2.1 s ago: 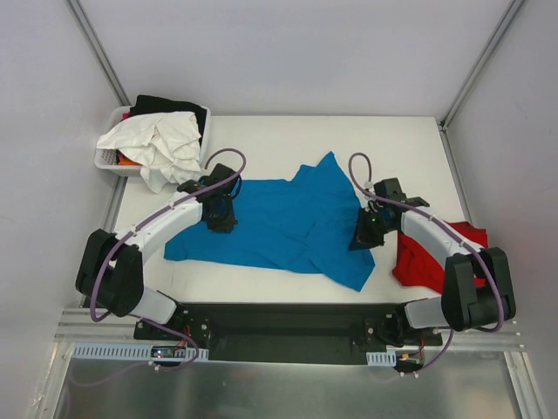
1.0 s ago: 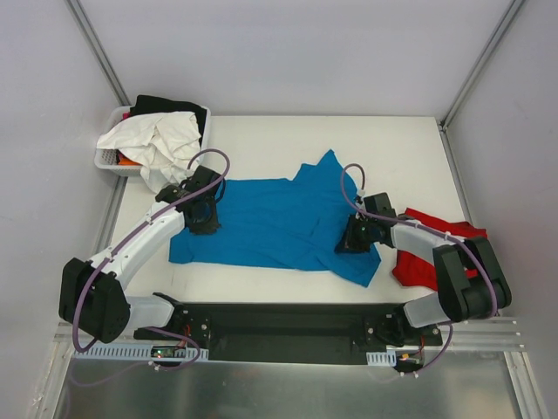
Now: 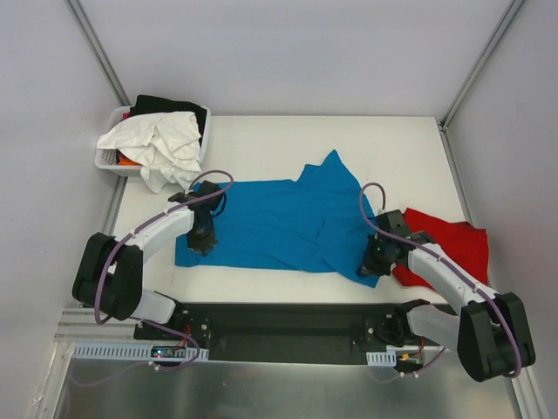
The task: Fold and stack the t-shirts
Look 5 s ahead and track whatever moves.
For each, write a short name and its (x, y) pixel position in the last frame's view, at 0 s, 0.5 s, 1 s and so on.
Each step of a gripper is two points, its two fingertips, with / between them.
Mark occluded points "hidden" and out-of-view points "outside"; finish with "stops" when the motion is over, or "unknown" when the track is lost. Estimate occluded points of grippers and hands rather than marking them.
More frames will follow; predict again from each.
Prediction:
blue t-shirt: (287, 223) (287, 223) (287, 223) (287, 223) (285, 227) (282, 231) (282, 232) (284, 236) stops
robot's left gripper: (202, 252)/(204, 252) (200, 257)/(201, 257) (200, 262)/(202, 262) (211, 230)/(212, 230) (214, 245)/(215, 245) (210, 259)/(211, 258) (216, 215)/(218, 215) (209, 229)/(211, 229) stops
robot's right gripper: (358, 273)/(358, 273) (361, 275)/(361, 275) (362, 277)/(362, 277) (362, 278)/(362, 278) (362, 275)/(362, 275) (361, 275)/(361, 275) (356, 248)/(356, 248) (355, 262)/(355, 262) (361, 279)/(361, 279) (360, 264)/(360, 264) (351, 263)/(351, 263)

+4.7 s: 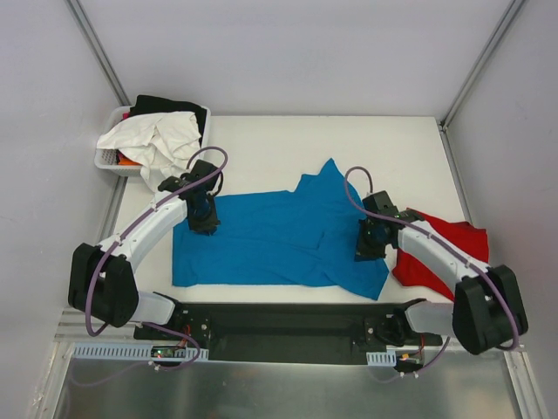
robot's left gripper: (208, 232)/(211, 232) (206, 231)/(209, 230) (206, 232)/(209, 232) (207, 231)/(210, 230) (207, 231)/(210, 230) (208, 230)/(210, 230) (209, 228)/(211, 227) (210, 225)/(213, 225) (204, 211)/(210, 210) (178, 197)/(205, 186) (180, 193)/(202, 183)
robot's right gripper: (356, 259)/(356, 259) (346, 266)/(346, 266) (350, 281)/(350, 281) (362, 284)/(362, 284) (330, 277)/(330, 277) (336, 277)/(336, 277) (337, 275)/(337, 275) (356, 271)/(356, 271) (358, 234)/(369, 238) (349, 210)/(375, 219) (353, 205)/(379, 213)

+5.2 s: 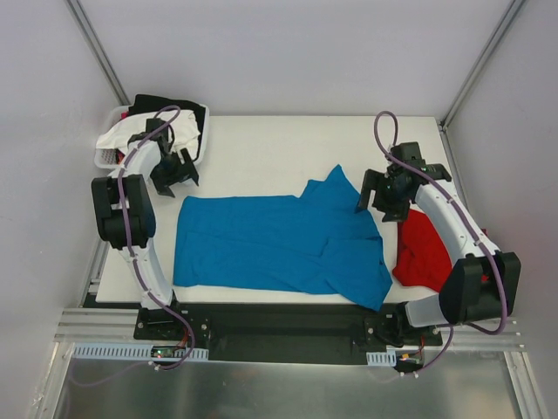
white t-shirt: (157, 141) (157, 140) (157, 139) (157, 139) (156, 145) (156, 158) (160, 182) (169, 208) (174, 209) (172, 204) (155, 177)
robot's left gripper: (174, 194)/(196, 184) (175, 207)/(197, 197) (187, 197)/(197, 193) (187, 200)/(195, 196) (191, 199)/(192, 199) (201, 210)/(202, 209) (194, 237)/(196, 237) (180, 249)/(212, 242) (180, 232)/(211, 226) (196, 223)/(197, 222) (175, 140)/(176, 139)
robot's right gripper: (357, 211)/(383, 219) (360, 215)/(385, 223) (362, 217)/(388, 225) (363, 218)/(389, 226) (366, 223)/(392, 230) (365, 231)/(391, 238) (366, 235)/(392, 242) stops

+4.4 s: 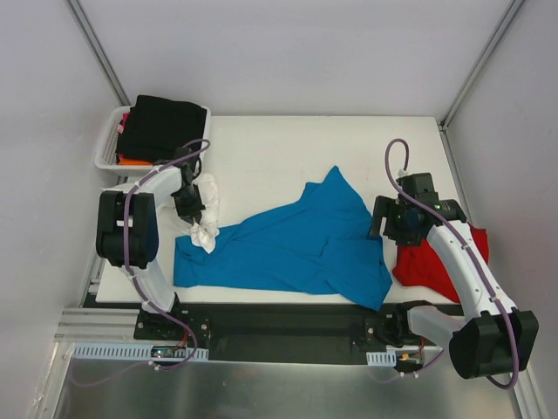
white t-shirt: (174, 208) (157, 181) (141, 154) (132, 135) (144, 143) (138, 145) (133, 147) stops
robot's left gripper: (196, 223)/(197, 223) (177, 144)/(178, 144) (132, 107)/(133, 106) (108, 88)/(109, 87) (139, 135)/(151, 119) (141, 133)/(164, 113) (181, 221)/(208, 209) (183, 229)/(211, 216) (184, 242)/(214, 231) stops
robot's right gripper: (370, 235)/(396, 242) (367, 236)/(393, 242) (367, 240)/(392, 246) (362, 244)/(385, 250) (359, 237)/(382, 243) (356, 235)/(378, 242) (348, 237)/(371, 242) (335, 182)/(354, 188) (334, 176)/(350, 184) (339, 153)/(351, 164) (329, 170)/(335, 176)

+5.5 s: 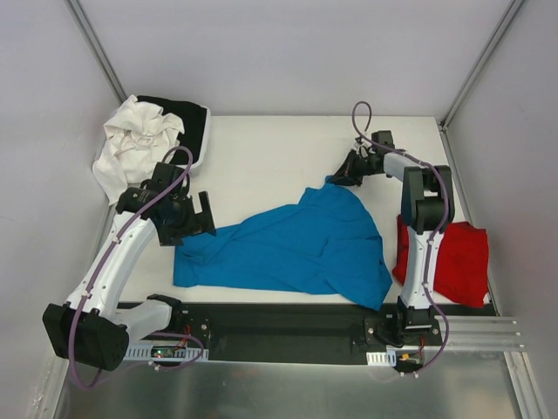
blue t-shirt: (295, 248) (296, 248) (295, 250) (295, 251) (295, 251) (295, 251) (293, 249) (290, 247) (288, 242) (287, 238) (288, 246)
robot's left gripper: (183, 242)/(215, 233) (187, 248)/(218, 238) (185, 262)/(216, 251) (191, 260)/(213, 252) (194, 256)/(201, 253) (197, 255)/(197, 254) (189, 219)/(190, 219) (181, 209)/(182, 208) (185, 185)/(186, 184) (186, 187)/(187, 187) (182, 206)/(182, 205)
robot's right gripper: (329, 182)/(329, 182) (335, 176)/(335, 176) (327, 199)/(327, 199) (328, 195)/(328, 195) (331, 196)/(331, 196) (331, 194)/(331, 194) (335, 189)/(335, 189) (349, 186)/(349, 186) (352, 174)/(352, 174) (351, 183)/(351, 183) (355, 205)/(355, 205)

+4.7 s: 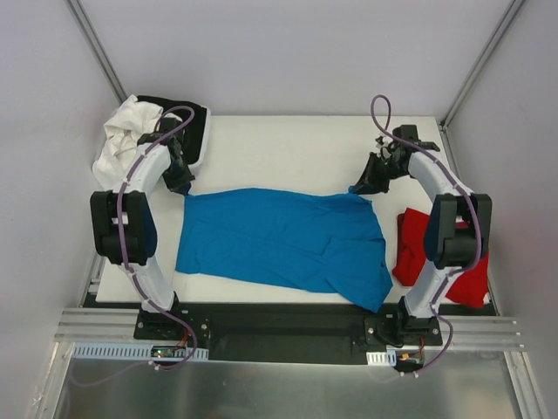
blue t-shirt: (286, 240) (289, 250) (289, 256) stops
robot's left gripper: (184, 193)/(185, 193) (181, 212)/(181, 212) (180, 216)/(181, 215) (181, 216)/(182, 215) (181, 221)/(182, 221) (167, 219)/(197, 210) (199, 213)/(200, 212) (208, 214)/(208, 214) (206, 227)/(207, 226) (204, 226)/(205, 226) (200, 225)/(200, 224)
robot's right gripper: (353, 193)/(353, 193) (356, 215)/(356, 215) (363, 229)/(363, 229) (372, 242)/(372, 242) (370, 255)/(370, 255) (363, 245)/(381, 261) (366, 238)/(366, 238) (352, 236)/(352, 236) (350, 233)/(350, 233) (350, 232)/(350, 232) (351, 241)/(351, 241)

